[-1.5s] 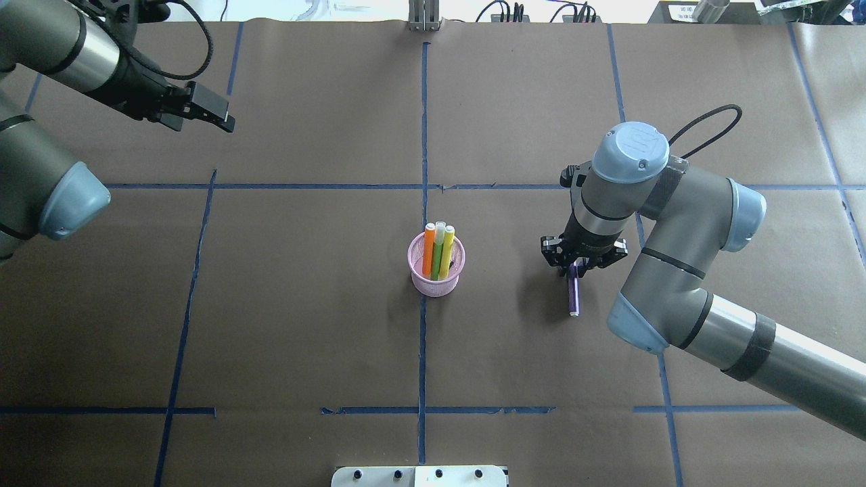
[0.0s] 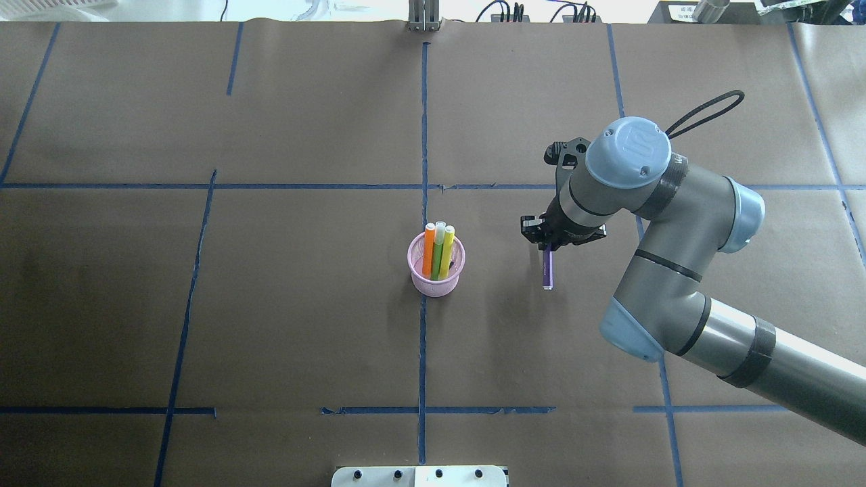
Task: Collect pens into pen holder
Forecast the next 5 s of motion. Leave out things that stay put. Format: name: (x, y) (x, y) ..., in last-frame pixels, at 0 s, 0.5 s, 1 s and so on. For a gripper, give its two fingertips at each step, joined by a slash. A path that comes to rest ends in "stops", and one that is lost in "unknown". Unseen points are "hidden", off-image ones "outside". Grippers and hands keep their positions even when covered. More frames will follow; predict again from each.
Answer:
purple marker pen: (548, 258) (518, 227) (494, 186) (478, 147) (445, 177) (432, 234) (439, 245) (442, 238) hidden hidden (445, 261)
robot's right gripper: (540, 246)/(550, 246) (518, 220)/(528, 221) (483, 176)/(494, 176) (476, 134)/(488, 133) (435, 175)/(446, 173) (427, 241)/(438, 239) (436, 243)/(447, 241) (439, 238)/(450, 236) (433, 240)/(443, 239) (415, 238)/(453, 234) (434, 182)/(491, 178)

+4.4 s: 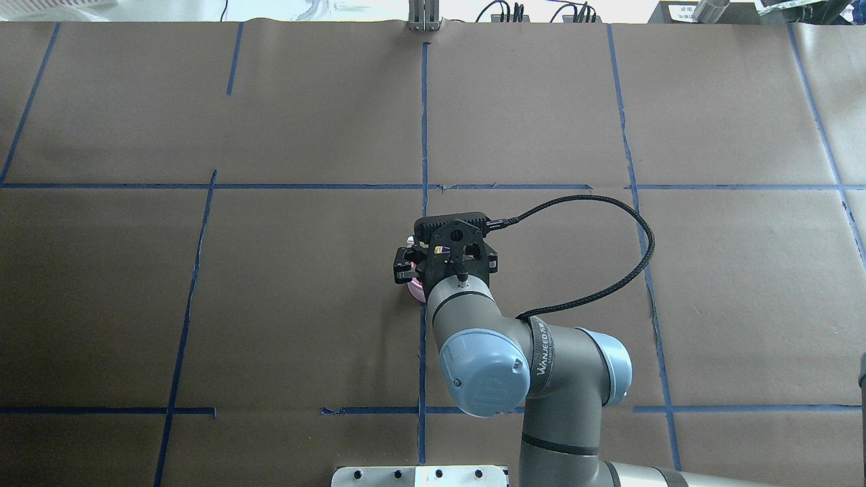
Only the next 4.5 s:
robot's right gripper: (420, 239)/(449, 236) (424, 192)/(481, 188) (537, 152)/(592, 147) (713, 135)/(763, 126) outside outside outside outside outside outside

